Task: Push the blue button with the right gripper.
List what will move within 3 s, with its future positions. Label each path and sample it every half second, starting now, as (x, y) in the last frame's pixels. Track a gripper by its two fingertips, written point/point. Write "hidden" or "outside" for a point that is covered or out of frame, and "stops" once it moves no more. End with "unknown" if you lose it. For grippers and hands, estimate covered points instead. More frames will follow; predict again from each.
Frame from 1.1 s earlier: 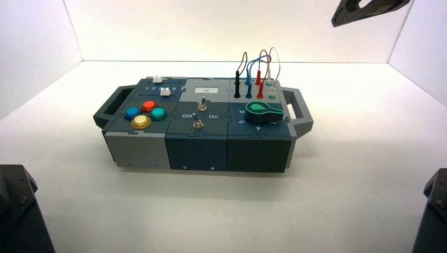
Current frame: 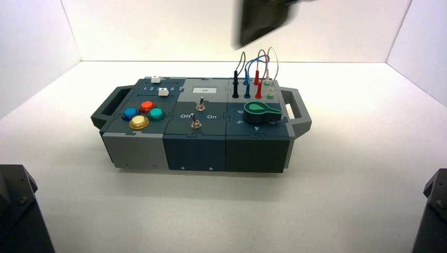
right gripper: (237, 48)/(240, 48) (160, 81)/(163, 81) (128, 96)/(131, 96) (125, 106)/(128, 106) (128, 112)/(130, 112) stops

